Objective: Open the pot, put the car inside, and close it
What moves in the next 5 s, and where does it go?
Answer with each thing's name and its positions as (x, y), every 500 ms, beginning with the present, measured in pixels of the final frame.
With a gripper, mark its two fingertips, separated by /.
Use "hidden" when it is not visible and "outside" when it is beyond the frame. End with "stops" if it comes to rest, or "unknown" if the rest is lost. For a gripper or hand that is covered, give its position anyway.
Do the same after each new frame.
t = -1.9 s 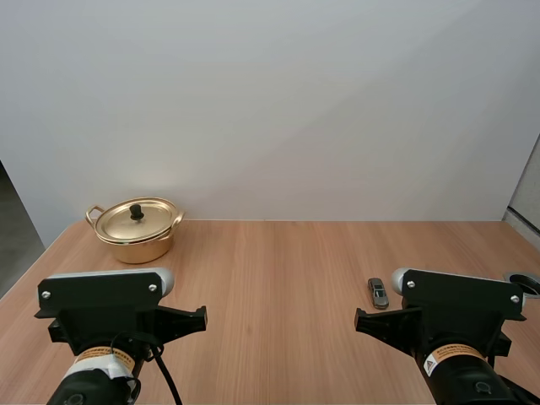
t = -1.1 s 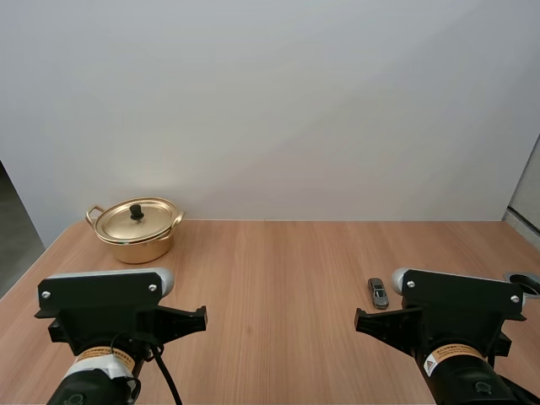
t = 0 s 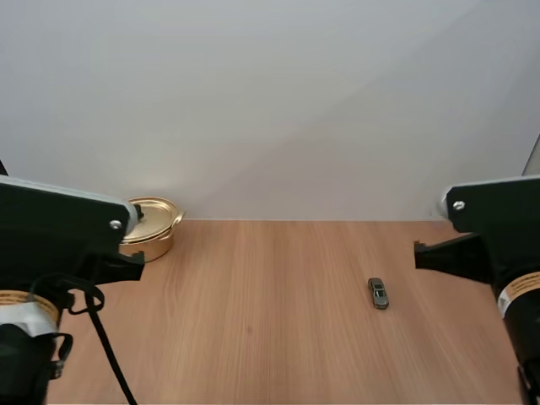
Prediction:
gold lid with black knob: (136, 219) (136, 219) (136, 219) (136, 219) (136, 219) (136, 219) (136, 219) (137, 218) (134, 191) (106, 73) (83, 10)
robot's left gripper: (57, 207)/(57, 207) (46, 182)/(46, 182) (13, 52)/(15, 52) (10, 70)/(74, 101) (71, 152)/(113, 173) (108, 181)/(140, 199) (117, 190)/(149, 204) (122, 207)/(152, 219) (127, 187)/(141, 192) (85, 67)/(105, 71) outside
robot's right gripper: (491, 216)/(491, 216) (469, 187)/(469, 187) (413, 237)/(413, 237) (402, 253)/(402, 253) (414, 252)/(414, 252) (425, 254)/(425, 254) (429, 253)/(429, 253) (431, 253)/(431, 253) (431, 253)/(431, 253) (420, 244)/(422, 244) (380, 233)/(416, 230)

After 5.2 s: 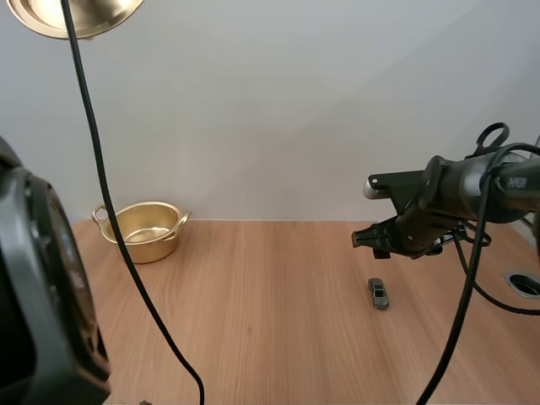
gold pot with two handles: (142, 232) (142, 232) (142, 232) (142, 232) (142, 232) (142, 232) (142, 232) (142, 232) (153, 232) (168, 232) (182, 232)
gold lid with black knob: (76, 0) (79, 0) (78, 0) (79, 0) hidden hidden hidden hidden hidden hidden (95, 146)
small gray toy car: (378, 293) (378, 293) (378, 293) (380, 289) (342, 243) (242, 200) (180, 200) (159, 218) (160, 227) (167, 235) (173, 243)
robot's left gripper: outside outside outside outside outside outside outside outside outside outside (78, 135)/(97, 135)
robot's right gripper: (375, 250)/(409, 247) (363, 268)/(394, 266) (362, 283)/(391, 281) (370, 294)/(386, 292) (342, 246)/(357, 240) (236, 186)/(249, 179) (156, 196)/(169, 188) (144, 217)/(156, 209) (120, 227)/(135, 214) (184, 215)/(184, 215) (254, 141)/(254, 141)

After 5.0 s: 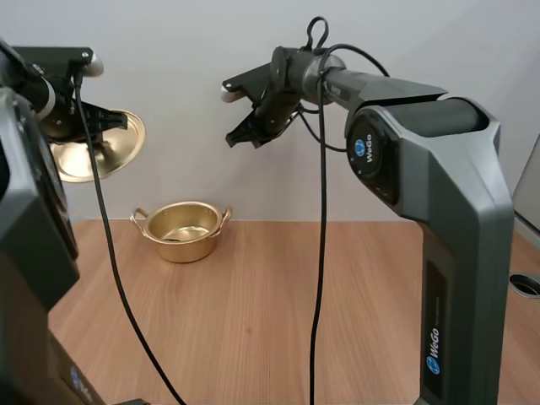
gold pot with two handles: (182, 232) (182, 232) (180, 230) (166, 232) (147, 234) stops
gold lid with black knob: (95, 146) (163, 182) (180, 212) (166, 220) (148, 222) stops
robot's left gripper: (78, 135)/(97, 135) (154, 177)/(167, 177) (172, 207)/(184, 208) (160, 213)/(172, 215) (136, 216)/(148, 218) (124, 205)/(157, 208) (135, 148)/(174, 155) (147, 176)/(192, 171) (145, 234)/(197, 234) (152, 245)/(205, 258) (142, 262)/(195, 264)
robot's right gripper: (254, 141)/(254, 141) (315, 103)/(315, 103) (343, 83)/(343, 83) (343, 83)/(343, 83) (342, 82)/(342, 82) (342, 84)/(342, 84) (366, 129)/(366, 129) (384, 139)/(384, 139) (365, 173)/(365, 173) (372, 175)/(372, 175) (385, 201)/(385, 201)

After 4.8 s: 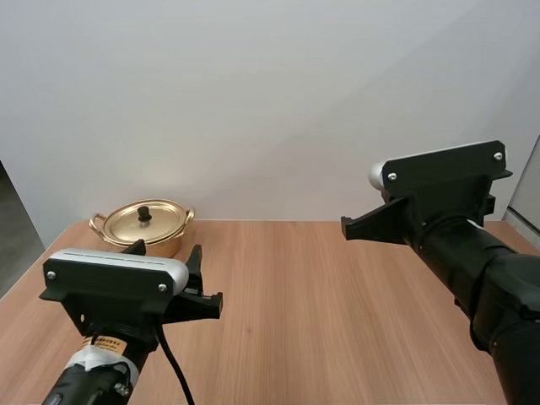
robot's left gripper: (143, 247)/(197, 251) (135, 281)/(187, 275) (132, 281)/(184, 273) (135, 281)/(187, 273) (135, 281)/(187, 273) (135, 281)/(187, 273) (135, 281)/(187, 273) (135, 281)/(187, 274) (166, 290)/(168, 290) (165, 288)/(165, 288) (164, 286)/(164, 286)
robot's right gripper: (386, 190)/(386, 190) (387, 220)/(387, 220) (405, 237)/(405, 237) (395, 251)/(395, 251) (397, 284)/(397, 284) (411, 260)/(411, 260) (399, 296)/(399, 296) stops

